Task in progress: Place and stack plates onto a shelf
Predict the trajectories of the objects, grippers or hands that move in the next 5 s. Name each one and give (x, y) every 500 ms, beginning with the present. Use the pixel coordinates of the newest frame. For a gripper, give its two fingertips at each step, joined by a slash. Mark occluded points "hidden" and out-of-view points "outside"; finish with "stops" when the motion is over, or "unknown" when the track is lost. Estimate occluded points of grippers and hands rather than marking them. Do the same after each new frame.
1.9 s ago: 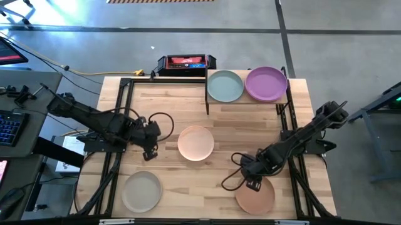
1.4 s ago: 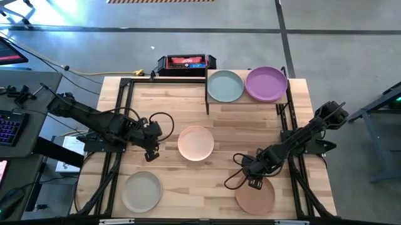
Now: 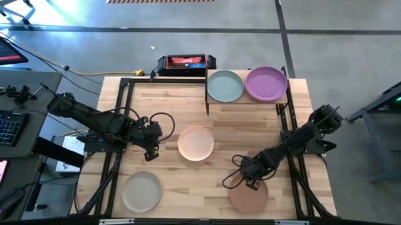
terracotta plate: (249, 194) (244, 193) (235, 181) (225, 157) (221, 128) (219, 99) (224, 71) (228, 65) (228, 71) (227, 77) (226, 81)
robot's left gripper: (158, 138)/(159, 142) (158, 138)/(160, 143) (161, 135)/(162, 139) (167, 126)/(168, 130) (169, 110)/(170, 114) (169, 97)/(171, 101) (165, 90)/(167, 94) (165, 87)/(167, 91) stops
robot's right gripper: (255, 176)/(255, 175) (253, 178)/(253, 178) (249, 172)/(249, 172) (240, 150)/(240, 150) (236, 125)/(236, 125) (234, 99)/(234, 99) (239, 73)/(239, 73) (242, 63)/(242, 63) (244, 63)/(244, 63) (242, 68)/(242, 68) (241, 73)/(241, 73)

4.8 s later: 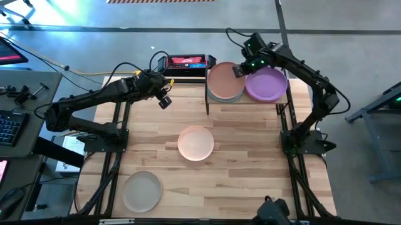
robot's left gripper: (165, 84)/(167, 88) (165, 85)/(167, 88) (165, 86)/(168, 89) (165, 86)/(168, 89) (170, 93)/(173, 96) (176, 110)/(178, 112) (179, 121)/(181, 124) (179, 124)/(181, 127) (179, 132)/(181, 135) (179, 135)/(181, 138) (181, 137)/(181, 138)
robot's right gripper: (241, 72)/(241, 72) (242, 74)/(242, 74) (241, 74)/(241, 74) (240, 73)/(242, 73) (233, 80)/(234, 80) (225, 95)/(227, 94) (222, 103)/(224, 102) (220, 112)/(222, 110) (219, 125)/(221, 124) (219, 130)/(221, 129) (219, 130)/(221, 128)

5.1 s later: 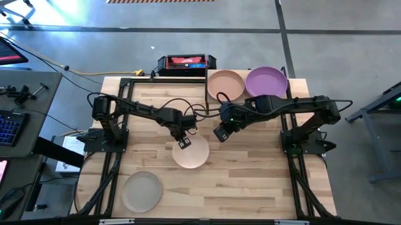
pale pink plate: (190, 151) (190, 152) (192, 138) (192, 137) (192, 137) (193, 137) (193, 138) (194, 139) (199, 128) (211, 99) (222, 78)
robot's left gripper: (181, 138)/(181, 138) (182, 136)/(182, 136) (181, 123)/(181, 123) (181, 122)/(181, 122) (181, 121)/(181, 121) (182, 121)/(182, 121) (181, 122)/(182, 123) (181, 121)/(183, 124) (182, 117)/(183, 121) (180, 108)/(182, 112) (180, 98)/(182, 101)
robot's right gripper: (219, 130)/(222, 128) (222, 128)/(224, 127) (217, 128)/(219, 126) (209, 132)/(212, 130) (208, 132)/(210, 130) (209, 131)/(209, 131) (209, 131)/(209, 131) (211, 131)/(211, 131) (214, 122)/(214, 122) (228, 89)/(228, 89) (241, 70)/(241, 70)

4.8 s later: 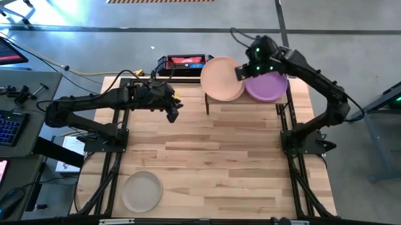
pale pink plate: (222, 77) (223, 79) (225, 80) (226, 81) (227, 81) (227, 83) stops
robot's left gripper: (180, 101)/(183, 105) (178, 93)/(180, 96) (176, 89)/(179, 92) (176, 89)/(178, 92) (176, 89)/(178, 92) (176, 89)/(178, 92) (173, 92)/(176, 94) (171, 94)/(173, 97) stops
robot's right gripper: (239, 73)/(239, 73) (242, 70)/(242, 70) (241, 75)/(241, 75) (242, 76)/(242, 76) (243, 76)/(243, 76) (242, 74)/(244, 74) (238, 77)/(240, 77) (234, 96)/(237, 95) (234, 99)/(236, 98) stops

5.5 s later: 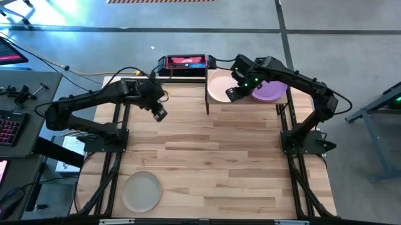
gray plate: (142, 192) (142, 192) (142, 192) (142, 192) (142, 192) (142, 192) (142, 192) (142, 192) (142, 192) (143, 192) (149, 188)
robot's left gripper: (161, 105)/(164, 108) (149, 126)/(151, 130) (146, 145)/(146, 149) (140, 155)/(139, 160) (142, 162)/(141, 166) (150, 167)/(150, 172) (153, 173)/(152, 178) (156, 173)/(155, 177) (155, 173)/(154, 177) (154, 175)/(154, 175) (157, 170)/(157, 170)
robot's right gripper: (234, 99)/(237, 98) (231, 109)/(233, 108) (228, 125)/(231, 124) (228, 139)/(231, 138) (221, 152)/(224, 151) (220, 154)/(223, 152) (220, 154)/(223, 152) (220, 156)/(223, 154) stops

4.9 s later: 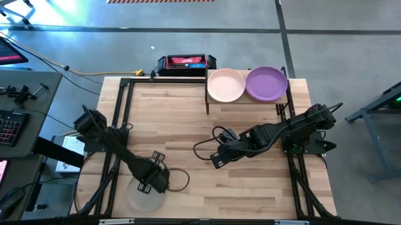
gray plate: (146, 191) (159, 175) (169, 155) (178, 138) (189, 131) (195, 128) (191, 128) (190, 128) (192, 127) (195, 126) (197, 126)
robot's left gripper: (156, 172)/(156, 173) (162, 155)/(162, 155) (166, 136)/(166, 136) (169, 121)/(169, 121) (177, 117)/(177, 117) (182, 115)/(182, 115) (178, 115)/(178, 115) (177, 115)/(177, 115) (178, 114)/(178, 114) (181, 113)/(181, 113) (183, 114)/(183, 114)
robot's right gripper: (219, 157)/(222, 155) (222, 155)/(225, 154) (220, 146)/(223, 144) (215, 131)/(218, 129) (208, 116)/(210, 114) (207, 113)/(209, 111) (208, 117)/(210, 115) stops

